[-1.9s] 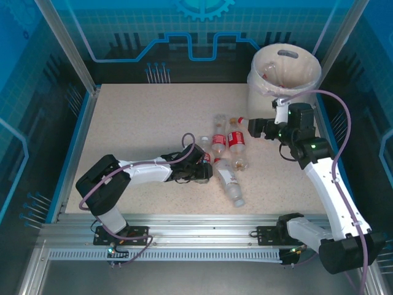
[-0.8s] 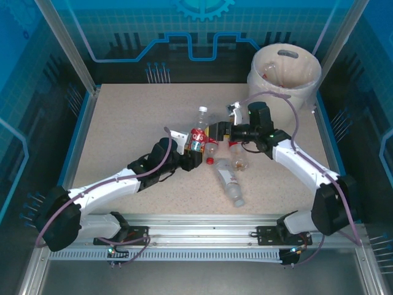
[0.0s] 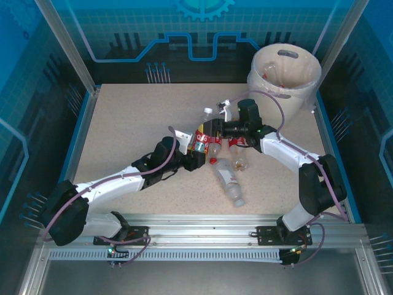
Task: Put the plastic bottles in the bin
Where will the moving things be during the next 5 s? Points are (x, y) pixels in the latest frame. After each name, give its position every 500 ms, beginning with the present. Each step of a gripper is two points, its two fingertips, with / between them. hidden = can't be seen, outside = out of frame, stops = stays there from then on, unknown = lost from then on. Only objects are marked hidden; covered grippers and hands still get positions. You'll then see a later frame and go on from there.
Qoo bottle with white cap: (201, 136) (208, 124) (252, 78) (277, 55) (280, 64) hidden hidden (285, 75) stops
robot's left gripper: (196, 147)/(206, 151) (192, 145)/(210, 152) (191, 150)/(208, 155) (193, 152)/(210, 157) (195, 154)/(212, 159) (196, 156)/(212, 161) (197, 156)/(214, 161) (197, 156)/(214, 161) (195, 147)/(214, 150) (197, 138)/(217, 140) (198, 138)/(217, 141)
robot's right gripper: (200, 128)/(205, 130) (203, 122)/(209, 122) (246, 65)/(258, 62) (277, 41)/(292, 38) (277, 60)/(289, 57) (281, 63)/(293, 61) (286, 69)/(299, 68) (277, 73)/(297, 74) (280, 65)/(305, 66) (277, 57)/(305, 57) (257, 88)/(282, 85)

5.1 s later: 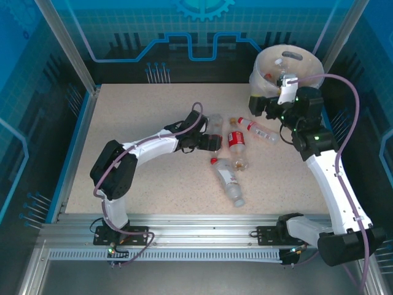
cola bottle with red cap: (216, 138) (214, 138) (211, 137) (200, 136) (192, 127) (194, 130) (203, 119) (223, 87) (242, 60) (255, 61) (267, 62)
robot's left gripper: (199, 137)/(218, 141) (205, 133)/(221, 137) (204, 141)/(218, 145) (196, 141)/(207, 144) (185, 129)/(197, 133) (191, 133)/(202, 138) (192, 133)/(202, 138) (185, 127)/(203, 135) (178, 141)/(195, 147) (177, 142)/(195, 148) (176, 144)/(194, 150)
robot's right gripper: (253, 95)/(277, 92) (250, 112)/(273, 110) (250, 113)/(273, 112) (246, 115)/(267, 114) (215, 111)/(230, 113) (194, 108)/(205, 111) (196, 110)/(202, 112) (199, 100)/(206, 101) (250, 39)/(262, 37) (288, 19)/(302, 18) (268, 43)/(279, 41)

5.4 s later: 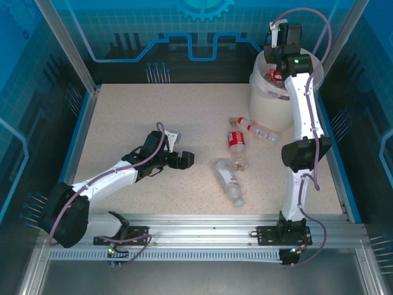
Qoo bottle with white cap: hidden hidden (296, 77) (300, 79) (303, 81) (303, 81) (303, 81) (303, 81) (303, 81) hidden hidden
cola bottle with red cap: (278, 63) (276, 66) (275, 70) (278, 72) stops
clear bottle with white label: (229, 181) (229, 181) (229, 181) (229, 181) (229, 181) (229, 181) (229, 181) (230, 180) (235, 162) (265, 100) (289, 52)
robot's left gripper: (174, 149)/(192, 154) (174, 150)/(192, 155) (174, 150)/(193, 154) (176, 147)/(195, 151) (184, 150)/(202, 156) (184, 154)/(202, 160) (179, 154)/(198, 157) (173, 155)/(192, 157) stops
robot's right gripper: (270, 47)/(281, 46) (269, 55)/(280, 54) (265, 62)/(281, 60) (267, 52)/(290, 51) (254, 85)/(275, 82) (238, 136)/(255, 132) (222, 167)/(237, 161) (217, 177)/(231, 172) (213, 158)/(224, 153) (246, 73)/(261, 68) (279, 37)/(296, 35)

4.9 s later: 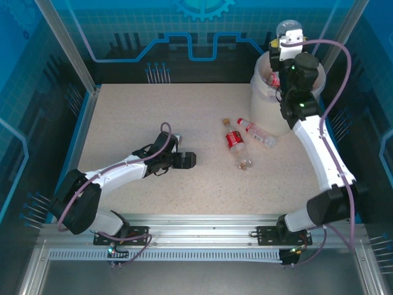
clear bottle with white label: (289, 50) (291, 60) (293, 70) (291, 73) (292, 74) hidden hidden (293, 75) (293, 75) hidden (295, 75)
red-label bottle with orange cap: (236, 145) (236, 145) (236, 145) (236, 145) (236, 145) (236, 145) (236, 145) (232, 145) (227, 142) (242, 91) (263, 50)
robot's right gripper: (278, 40)/(296, 38) (285, 43)/(300, 42) (290, 64)/(304, 65) (285, 68)/(300, 70) (286, 56)/(312, 58) (256, 70)/(279, 66) (227, 132)/(240, 126) (220, 143)/(236, 135) (220, 143)/(231, 137) (220, 96)/(233, 90) (258, 37)/(274, 34)

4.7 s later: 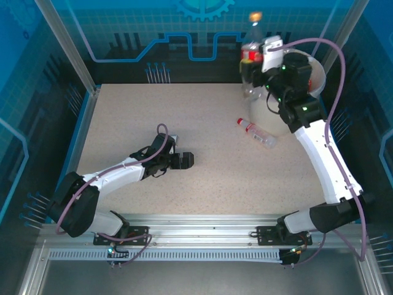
red-label bottle with orange cap: (252, 58) (270, 44) (275, 54) (276, 68) (273, 72) (269, 74) stops
robot's right gripper: (244, 60)/(259, 55) (262, 36)/(277, 33) (265, 54)/(278, 51) (271, 68)/(282, 68) (267, 66)/(287, 66) (273, 50)/(289, 50) (266, 56)/(276, 57) (270, 55)/(284, 54) (248, 110)/(264, 105) (253, 135)/(258, 134) (257, 133)/(260, 132)

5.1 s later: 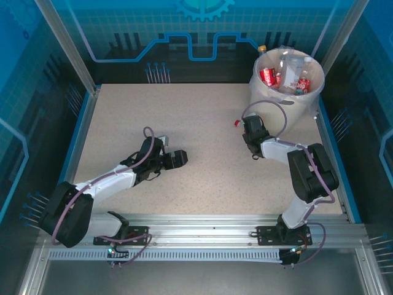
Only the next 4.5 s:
slim clear bottle with red cap: (256, 133) (255, 133) (254, 133) (253, 133) (252, 134) (249, 133) (247, 131) (247, 130) (245, 131) hidden
robot's right gripper: (257, 132)/(260, 131) (249, 139)/(252, 138) (247, 130)/(251, 127) (251, 127)/(254, 125) (248, 135)/(251, 133) (234, 147)/(245, 138) (237, 137)/(246, 122) (240, 133)/(248, 119) (240, 133)/(245, 126) (224, 114)/(229, 107)

